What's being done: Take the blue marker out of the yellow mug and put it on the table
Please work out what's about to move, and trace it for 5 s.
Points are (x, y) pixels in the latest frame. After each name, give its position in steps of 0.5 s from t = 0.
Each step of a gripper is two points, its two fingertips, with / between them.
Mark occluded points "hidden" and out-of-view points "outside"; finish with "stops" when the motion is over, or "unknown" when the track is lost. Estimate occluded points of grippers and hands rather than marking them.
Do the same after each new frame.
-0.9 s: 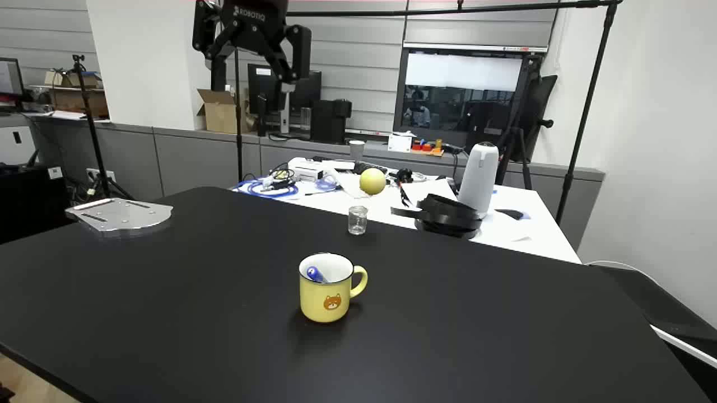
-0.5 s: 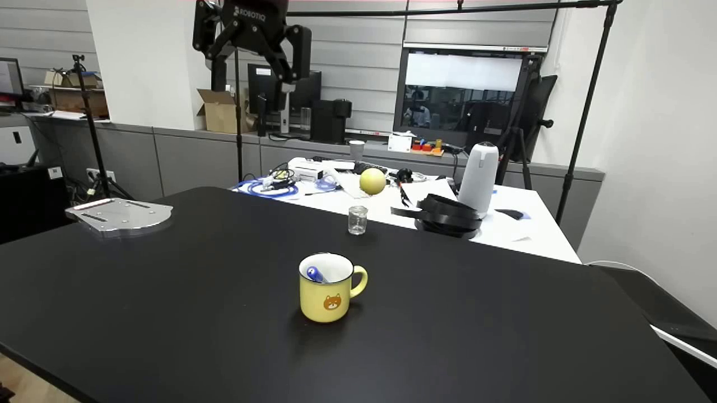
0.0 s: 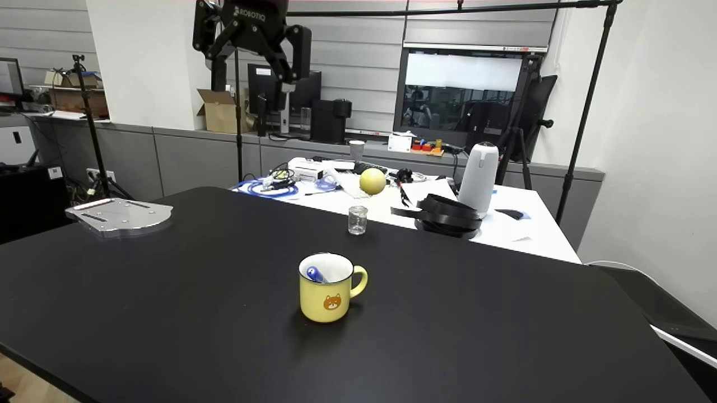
blue marker: (322, 285) (322, 285) (322, 285) (322, 285) (322, 285) (322, 285) (322, 285) (321, 285) (311, 268) (293, 232) (281, 207)
yellow mug with bear print: (327, 288) (327, 288) (327, 288) (327, 288) (327, 288) (327, 288) (327, 288) (327, 288) (324, 281) (314, 271) (311, 269)
gripper: (278, 109)/(223, 92) (298, 109)/(245, 96) (357, 158)/(309, 151) (377, 216)/(328, 207) (357, 253)/(308, 241) (338, 280)/(289, 265) (327, 283)/(289, 270) (318, 277)/(305, 272) (314, 267)/(304, 264) (288, 222)/(278, 220) (276, 195)/(265, 195)

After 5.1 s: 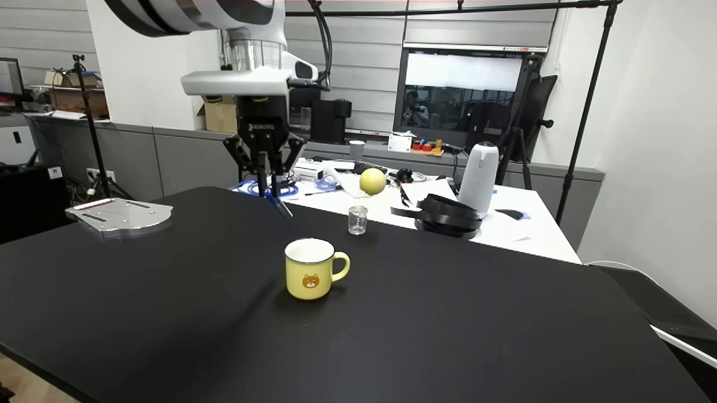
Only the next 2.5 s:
blue marker: (280, 205) (278, 229) (269, 248) (260, 268) (265, 286) (258, 299)
gripper: (276, 195)/(266, 195) (280, 223)/(269, 222) (266, 249)/(255, 248) (264, 260)/(253, 258) (278, 269)/(256, 266) (298, 269)/(252, 259)

